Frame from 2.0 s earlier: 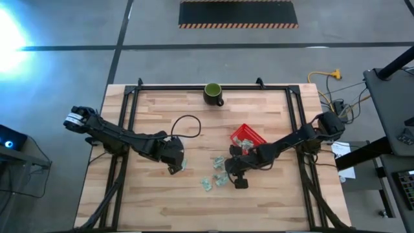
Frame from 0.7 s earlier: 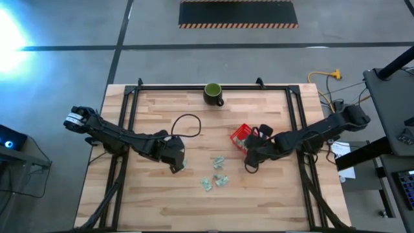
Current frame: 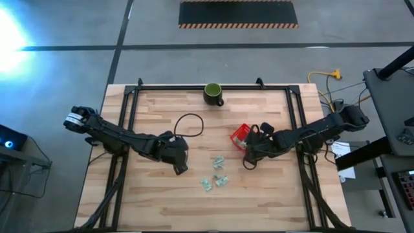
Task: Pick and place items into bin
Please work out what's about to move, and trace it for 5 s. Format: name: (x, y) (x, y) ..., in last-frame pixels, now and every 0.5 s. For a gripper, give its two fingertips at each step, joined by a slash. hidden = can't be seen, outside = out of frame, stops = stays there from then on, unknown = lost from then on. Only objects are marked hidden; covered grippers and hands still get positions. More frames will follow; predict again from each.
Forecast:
robot's left gripper: (183, 150)/(185, 155) (201, 153)/(202, 159) (202, 180)/(201, 185) (206, 182)/(204, 187) (208, 177)/(204, 185) (206, 176)/(201, 186) (208, 178)/(204, 186) (206, 180)/(205, 182) (203, 175)/(203, 177) (186, 152)/(186, 153) (173, 145)/(173, 146)
robot's right gripper: (249, 143)/(251, 139) (239, 153)/(240, 148) (234, 160)/(235, 155) (236, 165)/(237, 161) (238, 166)/(238, 161) (238, 166)/(238, 162) (238, 166)/(238, 162) (238, 166)/(238, 162) (238, 166)/(238, 163) (237, 164)/(237, 160) (236, 163)/(236, 159)

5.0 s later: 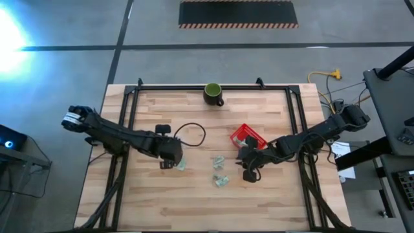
green wrapped candy: (219, 166) (219, 166) (219, 166) (219, 166) (219, 166) (219, 166) (219, 166) (218, 167) (220, 165) (229, 157) (240, 148)
robot's left gripper: (173, 145)/(173, 146) (172, 143)/(173, 149) (172, 145)/(174, 151) (172, 146)/(174, 152) (174, 146)/(176, 152) (175, 146)/(177, 152) stops
robot's right gripper: (236, 163)/(236, 159) (232, 164)/(232, 161) (224, 171)/(224, 167) (219, 171)/(219, 164) (219, 167)/(219, 160) (220, 169)/(220, 162) (220, 169)/(220, 164) (220, 167)/(220, 166) (219, 165)/(219, 163) (239, 146)/(239, 145) (251, 139)/(251, 138)

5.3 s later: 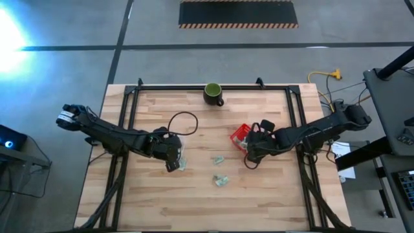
robot's left gripper: (178, 146)/(180, 152) (180, 155)/(181, 161) (186, 166)/(184, 172) (185, 165)/(184, 170) (183, 162)/(182, 168) (184, 161)/(182, 167) (185, 163)/(184, 169) (195, 167)/(194, 173) (189, 165)/(187, 170) (187, 162)/(184, 167) (191, 165)/(187, 170)
robot's right gripper: (251, 140)/(252, 138) (250, 142)/(252, 136) (245, 143)/(247, 137) (244, 143)/(246, 137) stops

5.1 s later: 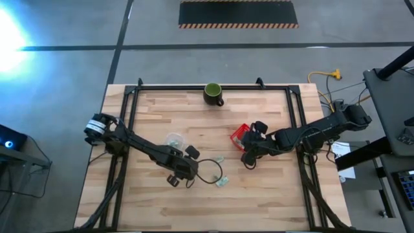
robot's left gripper: (193, 167)/(189, 172) (190, 168)/(186, 172) (191, 167)/(188, 172) (190, 168)/(189, 170) (192, 169)/(192, 169) (198, 166)/(198, 166) (195, 149)/(195, 149) (178, 139)/(178, 139) (173, 143)/(173, 143) stops
robot's right gripper: (242, 143)/(243, 139) (241, 143)/(243, 139) (241, 143)/(242, 139) (241, 143)/(242, 139) (241, 143)/(242, 139) (241, 142)/(242, 140) (241, 142)/(242, 140) (241, 142)/(242, 140) (241, 142)/(242, 140) (239, 142)/(240, 140) (235, 147)/(236, 144)

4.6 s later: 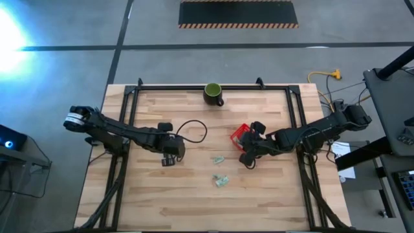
robot's left gripper: (174, 144)/(174, 144) (174, 142)/(175, 146) (176, 145)/(178, 149) (190, 147)/(191, 152) stops
robot's right gripper: (239, 142)/(240, 140) (230, 153)/(230, 151) (222, 164)/(222, 160) (216, 165)/(217, 159) (215, 161)/(215, 154) (215, 162)/(216, 155) (214, 161)/(215, 154) (213, 165)/(214, 159) (214, 162)/(214, 160) (211, 158)/(211, 158) (229, 143)/(229, 143)

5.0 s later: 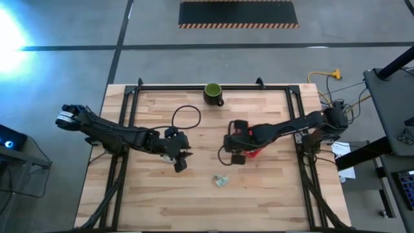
green wrapped candy: (217, 177) (217, 177) (217, 177) (217, 177) (217, 177) (217, 177) (217, 177) (217, 177) (216, 177) (212, 168) (199, 152)
robot's left gripper: (191, 148)/(192, 152) (192, 148)/(193, 152) (195, 148)/(197, 152) (205, 156)/(205, 161) (209, 168)/(209, 173) (214, 172)/(213, 177) (214, 172)/(213, 177) (216, 173)/(215, 177) (216, 175)/(216, 175) (220, 167)/(220, 167) (201, 148)/(201, 148)
robot's right gripper: (229, 143)/(229, 143) (247, 136)/(247, 136) (248, 137)/(249, 134) (243, 139)/(245, 134) (243, 152)/(243, 148) (245, 159)/(245, 155) (246, 161)/(246, 158) stops

